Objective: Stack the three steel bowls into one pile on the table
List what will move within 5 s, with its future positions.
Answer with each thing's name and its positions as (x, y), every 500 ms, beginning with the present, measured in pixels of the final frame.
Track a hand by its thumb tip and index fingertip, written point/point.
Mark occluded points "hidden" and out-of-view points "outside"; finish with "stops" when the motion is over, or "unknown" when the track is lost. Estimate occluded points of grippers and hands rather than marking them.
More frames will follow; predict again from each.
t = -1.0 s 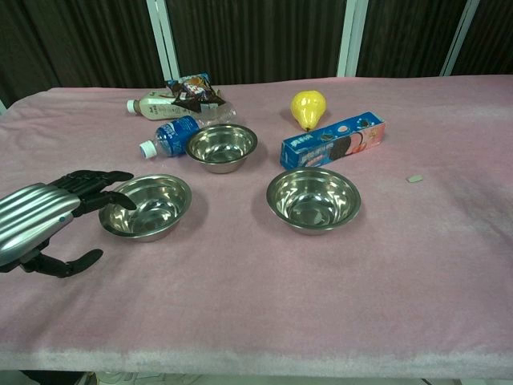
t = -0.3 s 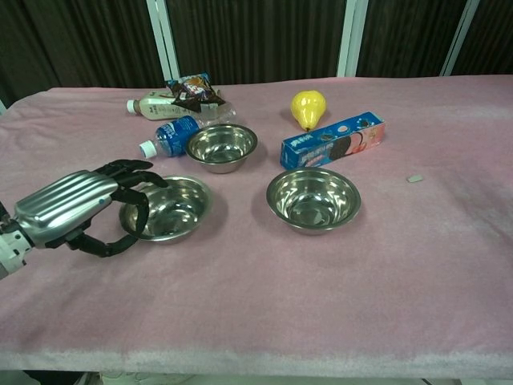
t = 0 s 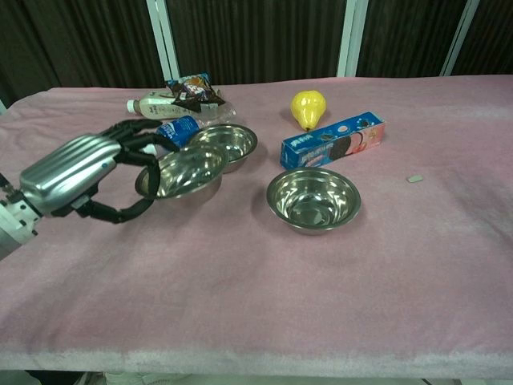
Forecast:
steel bowl: (182, 176) (205, 93) (214, 127) (222, 146) stops
steel bowl: (313, 201) (313, 201) (313, 201) (313, 201) (313, 201) (313, 201) (313, 201) (311, 166) (248, 133) (226, 141) (223, 146)
left robot hand: (151, 200)/(151, 197) (179, 121)/(180, 114) (191, 148)/(198, 136) (207, 156)/(224, 103) (33, 161)/(24, 93) outside outside outside outside outside outside
right robot hand: outside outside outside outside outside (352, 246)/(314, 197) (320, 233)/(321, 223) (296, 176)/(295, 165) (232, 136)/(229, 125) (222, 157)/(199, 117) (352, 174)/(309, 97)

